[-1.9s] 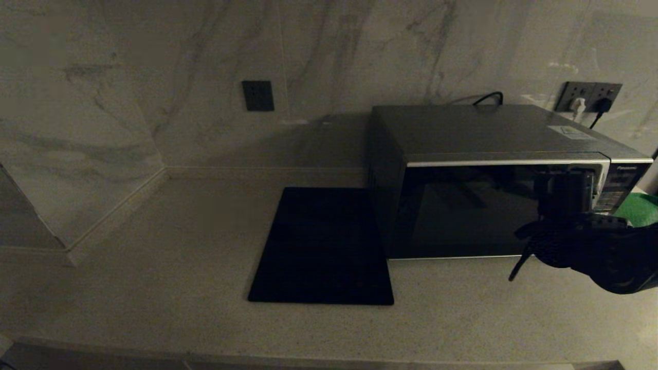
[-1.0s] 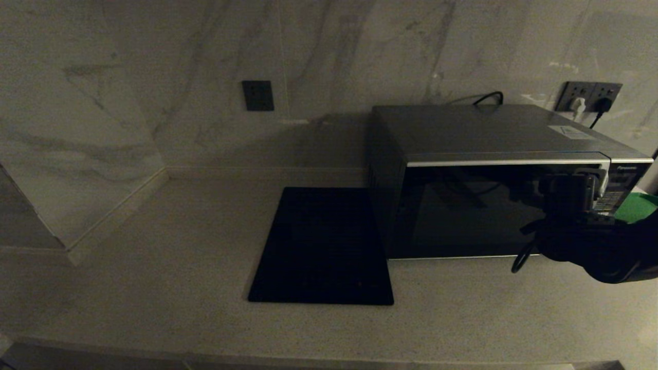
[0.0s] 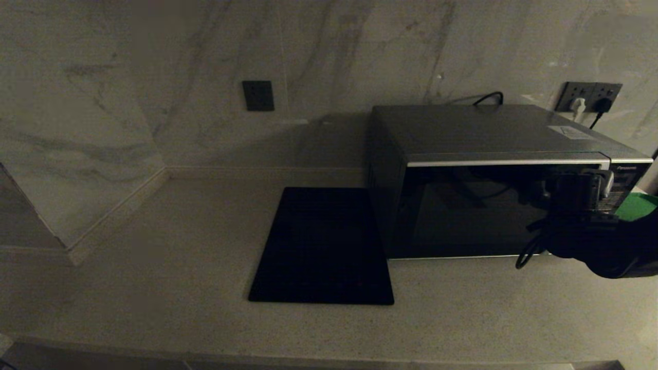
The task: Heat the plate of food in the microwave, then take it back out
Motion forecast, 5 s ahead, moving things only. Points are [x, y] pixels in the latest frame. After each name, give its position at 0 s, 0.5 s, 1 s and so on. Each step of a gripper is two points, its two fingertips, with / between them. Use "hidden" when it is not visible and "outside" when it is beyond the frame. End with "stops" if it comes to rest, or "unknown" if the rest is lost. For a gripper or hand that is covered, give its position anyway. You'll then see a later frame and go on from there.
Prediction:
microwave door: [493, 208] [496, 208] [503, 211] [509, 214] [515, 217] [519, 222] [522, 227] [524, 231] [521, 232] stops
robot's right gripper: [574, 218]/[630, 229] [584, 224]/[612, 230] [593, 230]/[605, 232] [615, 230]/[628, 233] [614, 241]/[625, 245] [607, 248]/[618, 252] [620, 250]/[635, 254] [638, 252]/[656, 257] [630, 244]/[648, 248] [644, 253]/outside [650, 268]/outside

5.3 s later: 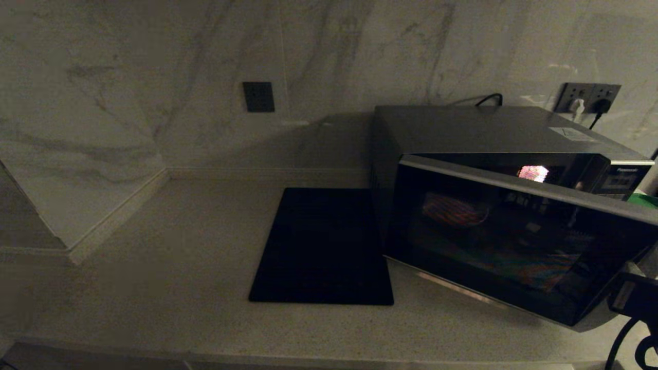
robot's right gripper: [638, 272]/outside [626, 277]/outside [618, 276]/outside [649, 255]/outside outside outside outside outside outside outside outside

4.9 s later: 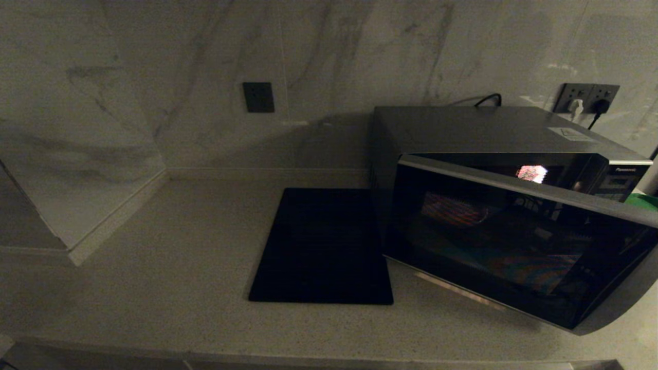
microwave door: [520, 238] [520, 238] [520, 238] [520, 239] [521, 244] [521, 249] [519, 257] [514, 269] [502, 277] [477, 282] [452, 282]
robot's right gripper: outside outside outside [647, 190]/[649, 191] [627, 211]/[629, 211] [632, 219]/[634, 220] [607, 226]/[609, 227] [609, 245]/[611, 245] [605, 265]/[607, 265] [579, 291]/[580, 291] [585, 300]/[587, 300]

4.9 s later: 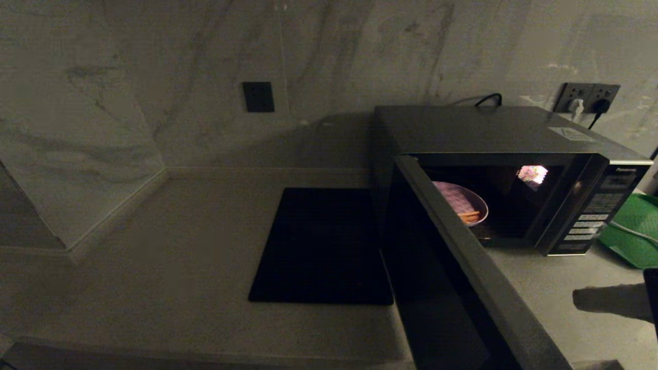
microwave door: [458, 283] [435, 280] [428, 278] stops
robot's right gripper: [584, 298]/[585, 298] [594, 311]/[596, 311] [610, 303]/[612, 303] outside outside outside outside [549, 241]/[550, 242] [511, 204]/[512, 205] [508, 205]/[509, 205] [504, 212]/[505, 213]

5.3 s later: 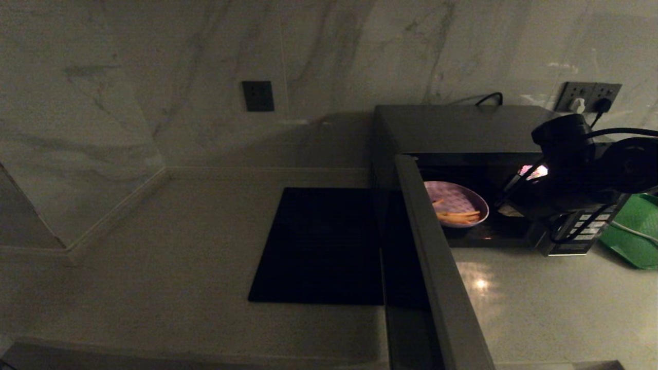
microwave door: [429, 277] [429, 277] [429, 277] [429, 277] [429, 277] [429, 277] [429, 277] [427, 277] [419, 275] stops
robot's right gripper: [505, 213]/[506, 214] [513, 212]/[514, 213] [500, 198]/[525, 218] [499, 199]/[528, 229] [484, 209]/[514, 241] [475, 218]/[504, 250] [472, 219]/[499, 251] [468, 215]/[494, 246] [465, 218]/[490, 248] [473, 230]/[484, 243] [483, 228]/[484, 229]

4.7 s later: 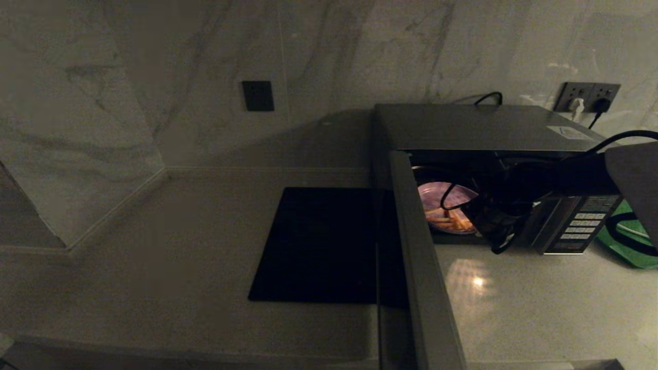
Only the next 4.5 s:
purple plate of fries: [449, 209] [453, 207] [460, 200] [470, 215] [495, 227] [534, 235] [574, 243] [603, 253] [625, 264] [646, 276]
robot's right gripper: [480, 233]/[482, 235] [486, 226]/[487, 227] [494, 221]/[495, 222] [509, 237]/[511, 238] [539, 255]/[540, 256] [587, 275]/[589, 277] [627, 279]/[629, 281] outside outside outside

